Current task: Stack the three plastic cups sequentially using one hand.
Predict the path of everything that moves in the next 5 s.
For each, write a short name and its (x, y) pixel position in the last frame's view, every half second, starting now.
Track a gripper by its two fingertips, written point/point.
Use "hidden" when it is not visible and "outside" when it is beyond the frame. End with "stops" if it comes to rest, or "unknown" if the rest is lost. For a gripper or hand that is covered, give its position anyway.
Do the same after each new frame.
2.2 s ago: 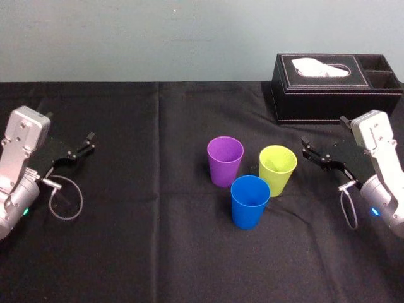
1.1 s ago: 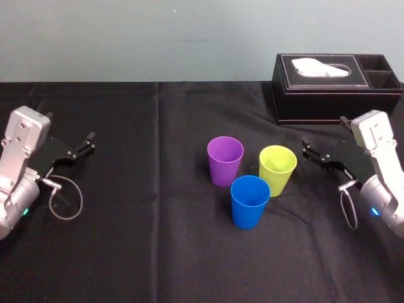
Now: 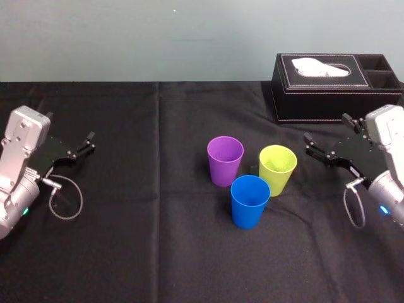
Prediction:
lime green plastic cup: (277, 170) (277, 170) (277, 170) (277, 170) (275, 170) (274, 170) (274, 170) (274, 170) (276, 169) (280, 162) (281, 149)
robot's right gripper: (306, 135)/(341, 118) (318, 161)/(350, 139) (302, 197)/(328, 170) (280, 199)/(305, 173) (276, 195)/(301, 171) (270, 188)/(295, 164) (265, 180)/(290, 158) (262, 179)/(287, 156) (265, 176)/(284, 159) (266, 175)/(284, 159) (273, 153)/(295, 137)

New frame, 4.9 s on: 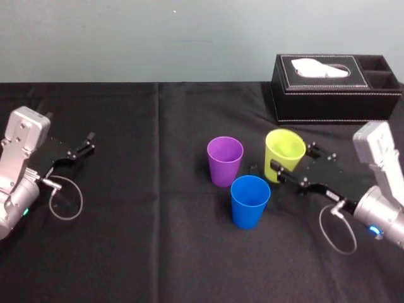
lime green plastic cup: (283, 155) (271, 124) (247, 117) (236, 122) (229, 129) (226, 132) (226, 147) (225, 157) stops
robot's right gripper: (271, 162)/(292, 146) (262, 127)/(284, 110) (232, 121)/(254, 104) (218, 127)/(240, 111) (215, 134)/(236, 118) (214, 139)/(234, 122) (212, 141)/(238, 120) (213, 141)/(241, 119) (244, 151)/(272, 127) (265, 195)/(291, 169) (256, 222)/(280, 194)

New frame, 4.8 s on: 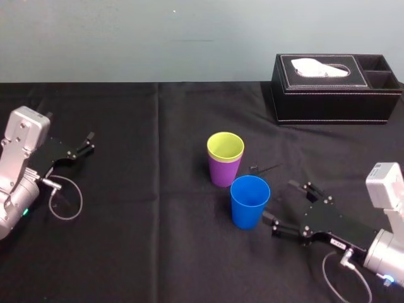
blue plastic cup: (249, 201) (249, 201) (249, 201) (249, 201) (251, 200) (251, 200) (250, 188) (251, 150) (237, 126) (229, 119) (230, 123)
robot's right gripper: (262, 215)/(286, 187) (251, 222)/(274, 195) (240, 218)/(264, 191) (232, 214)/(255, 187) (235, 211)/(253, 190) (236, 210)/(252, 191) (239, 201)/(257, 181) (236, 160)/(256, 140) (224, 135)/(244, 117) (216, 128)/(236, 111) (214, 131)/(234, 114)

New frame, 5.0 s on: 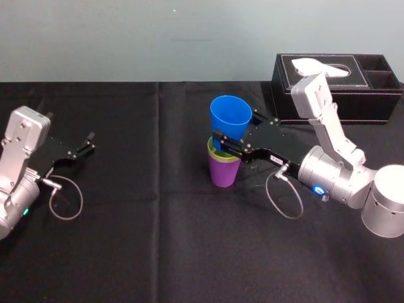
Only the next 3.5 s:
blue plastic cup: (230, 123) (228, 129) (227, 137) (227, 145) (226, 153) stops
robot's right gripper: (214, 131)/(234, 114) (212, 138)/(231, 121) (210, 140)/(233, 119) (209, 141)/(236, 118) (226, 133)/(255, 110) (278, 134)/(309, 115) (297, 153)/(329, 137) (297, 154)/(329, 137)

